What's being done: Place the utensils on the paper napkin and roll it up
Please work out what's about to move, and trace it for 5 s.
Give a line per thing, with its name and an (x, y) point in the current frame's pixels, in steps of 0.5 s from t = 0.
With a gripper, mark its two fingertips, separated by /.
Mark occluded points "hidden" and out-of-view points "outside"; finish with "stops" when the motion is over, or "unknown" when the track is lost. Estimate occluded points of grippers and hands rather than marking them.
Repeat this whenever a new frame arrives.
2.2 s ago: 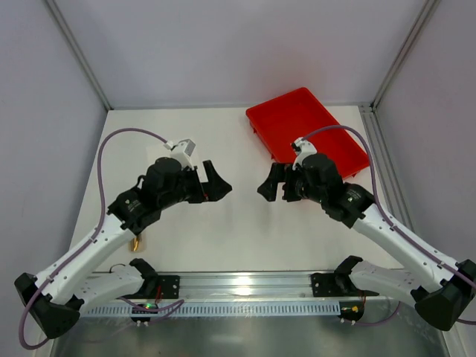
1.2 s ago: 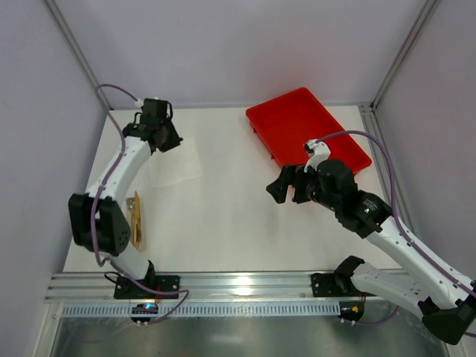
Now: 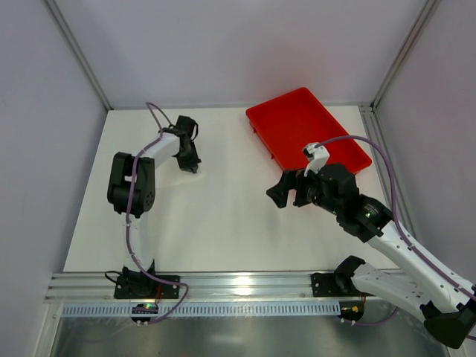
white paper napkin: (179, 167) (195, 185) (210, 205) (212, 205) (213, 205) (222, 202) (226, 203) (229, 203) (233, 204) stops
robot's left gripper: (196, 172)/(196, 172) (211, 188)/(211, 188) (224, 224)/(225, 224) (201, 204)/(201, 204) (194, 213)/(195, 212) (204, 203)/(204, 203) (218, 204)/(219, 204) (203, 189)/(203, 189) (163, 182)/(165, 181) (133, 194)/(159, 182) (126, 206)/(145, 197)
robot's right gripper: (268, 191)/(291, 185) (271, 191)/(294, 186) (269, 194)/(290, 191) (242, 187)/(242, 187) (239, 191)/(239, 191) (254, 199)/(255, 199) (261, 198)/(261, 198) (248, 189)/(248, 189) (263, 200)/(264, 200) (242, 186)/(263, 183) (250, 192)/(270, 184)

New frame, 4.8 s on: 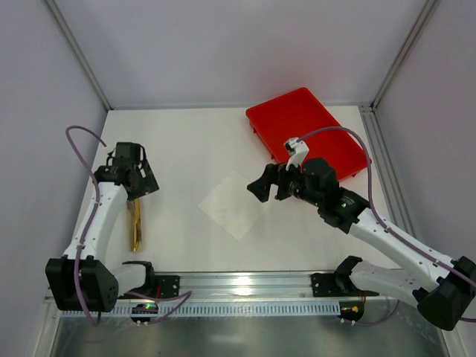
silver fork: (135, 222) (135, 222) (135, 222) (136, 220) (141, 209) stops
gold knife: (137, 222) (137, 222) (137, 222) (137, 219) (140, 208) stops
silver spoon: (134, 219) (134, 219) (134, 219) (135, 217) (139, 207) stops
wooden utensil rest: (137, 225) (137, 225) (137, 225) (138, 223) (141, 211) stops
robot's left gripper: (125, 201)/(150, 191) (131, 214)/(143, 210) (135, 214)/(139, 213) (141, 211)/(144, 210) (143, 198)/(145, 197) (133, 198)/(138, 197) (136, 206)/(139, 205) (136, 210)/(139, 209) (136, 212)/(140, 211) (137, 211)/(137, 211) (133, 207)/(133, 207)
robot's right gripper: (248, 186)/(269, 180) (250, 198)/(269, 189) stops

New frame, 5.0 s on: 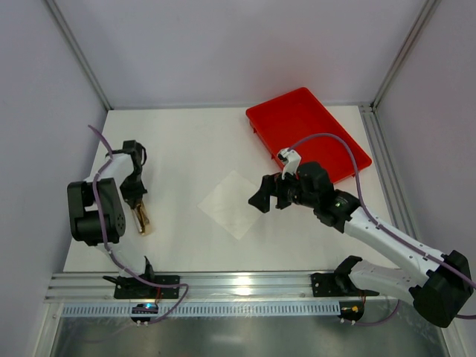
silver fork: (138, 209) (141, 201) (211, 183) (231, 180) (232, 180) (233, 184) (231, 187) stops
robot's left gripper: (133, 207)/(133, 207) (139, 194)/(139, 194) (212, 181)/(212, 181) (232, 176)/(233, 176) (233, 179)/(233, 179) (233, 182)/(233, 182) (232, 187)/(232, 187) (230, 190)/(233, 190) (228, 186)/(233, 186) (155, 188)/(159, 186) (137, 208)/(143, 206)
robot's right gripper: (250, 201)/(269, 193) (250, 201)/(269, 193) (257, 199)/(277, 192) (263, 201)/(285, 193) (265, 201)/(287, 193) (265, 201)/(286, 193) (265, 201)/(286, 193) (264, 201)/(286, 193) (263, 202)/(285, 194) stops

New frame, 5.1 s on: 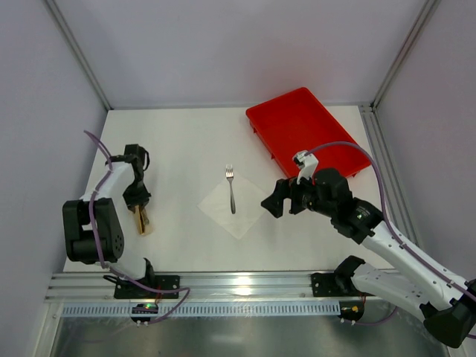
gold knife: (138, 207) (138, 207) (139, 206) (139, 205) (158, 198) (212, 183) (240, 183) (238, 184) (237, 186) stops
robot's left gripper: (135, 211)/(140, 209) (133, 212)/(140, 209) (136, 213)/(143, 210) (137, 211)/(141, 210) (136, 205)/(139, 204) (207, 179)/(211, 179) (238, 185)/(241, 185) (236, 186)/(240, 186) (235, 190)/(238, 190) stops

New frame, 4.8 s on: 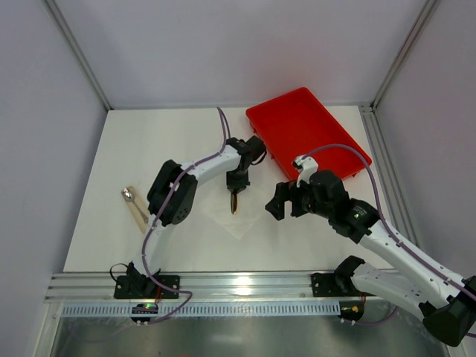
silver spoon: (136, 205) (136, 205) (136, 205) (136, 205) (136, 205) (136, 205) (136, 205) (136, 205) (135, 206) (134, 203) (140, 194)
robot's left gripper: (233, 192)/(236, 192) (232, 192)/(237, 192) (233, 190)/(238, 190) (186, 161)/(195, 159) (131, 193)/(142, 187) (128, 200)/(137, 195) (131, 204)/(139, 199) (133, 208)/(138, 204) (135, 205)/(137, 204) (132, 203)/(133, 203) (138, 191)/(138, 191)

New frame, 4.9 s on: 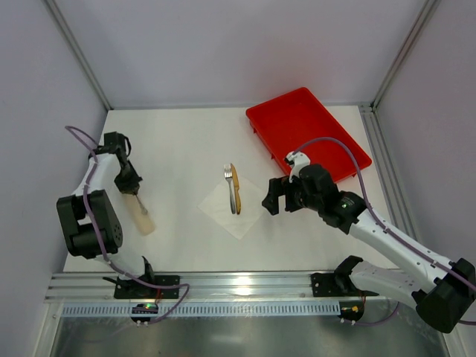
silver spoon: (136, 196) (170, 185) (214, 186) (234, 188) stops
robot's left gripper: (136, 193)/(136, 193) (170, 179)/(171, 179) (215, 182)/(216, 182) (237, 183)/(237, 183) (235, 184)/(236, 184) (234, 186)/(235, 186) (232, 188)/(235, 188) (232, 181)/(237, 180) (210, 174)/(225, 172) (199, 188)/(222, 187) (198, 199)/(221, 199)
robot's right gripper: (264, 203)/(286, 195) (267, 203)/(290, 197) (269, 204)/(293, 198) (269, 205)/(293, 199) (271, 207)/(295, 201) (271, 208)/(295, 201) (271, 208)/(295, 202) (269, 208)/(293, 203) (258, 212)/(280, 218) (244, 219)/(263, 232) (233, 219)/(249, 234)

